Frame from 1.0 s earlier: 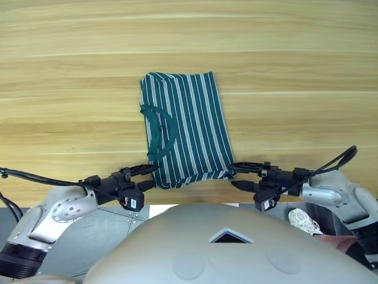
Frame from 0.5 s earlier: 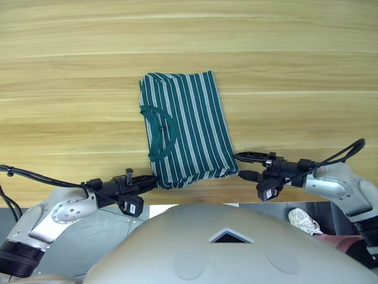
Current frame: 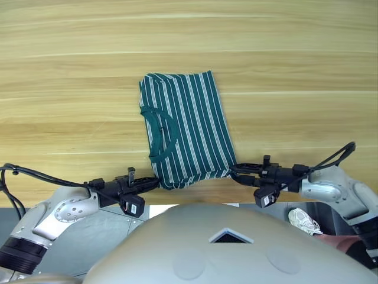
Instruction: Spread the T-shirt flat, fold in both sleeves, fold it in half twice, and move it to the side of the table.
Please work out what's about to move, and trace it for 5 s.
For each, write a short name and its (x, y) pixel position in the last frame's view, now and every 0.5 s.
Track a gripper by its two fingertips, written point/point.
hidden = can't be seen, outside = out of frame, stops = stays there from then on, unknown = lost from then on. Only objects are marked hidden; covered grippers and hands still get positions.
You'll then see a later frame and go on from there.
green striped T-shirt: (185, 130) (186, 132) (189, 135) (187, 121) (186, 105) (186, 101) (187, 97) (185, 96) (182, 95) (180, 93) (178, 93)
left gripper: (161, 180)/(159, 183) (164, 181)/(163, 185) (172, 182)/(171, 185) (160, 143)/(161, 146) (144, 108)/(148, 112) (124, 95)/(137, 102) (104, 82)/(126, 92) (183, 60)/(194, 79) (197, 53)/(205, 74) (194, 50)/(201, 70) (169, 31)/(187, 43)
right gripper: (229, 167)/(230, 175) (230, 169)/(231, 172) (230, 168)/(230, 171) (232, 133)/(231, 137) (226, 73)/(224, 79) (226, 55)/(219, 67) (226, 37)/(214, 56) (234, 71)/(224, 86) (228, 72)/(218, 86) (219, 66)/(209, 78) (216, 54)/(205, 74)

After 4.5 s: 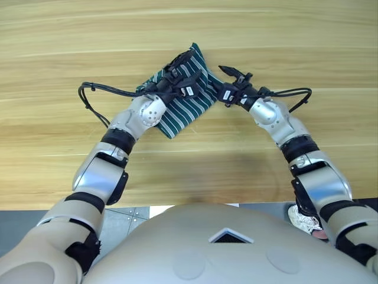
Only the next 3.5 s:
green striped T-shirt: (180, 93) (178, 93) (176, 92) (175, 92) (228, 64) (347, 83) (377, 103) (377, 105)
left gripper: (194, 50)/(201, 70) (169, 31)/(187, 43) (144, 11)/(173, 16) (59, 0)/(103, 0) (5, 0)/(49, 0) (4, 14)/(42, 8) (37, 29)/(69, 26) (134, 38)/(156, 40)
right gripper: (219, 66)/(209, 78) (216, 54)/(205, 74) (213, 43)/(201, 71) (190, 57)/(181, 80) (247, 48)/(238, 59) (353, 78)/(346, 84) (357, 81)/(350, 86) (272, 18)/(250, 21)

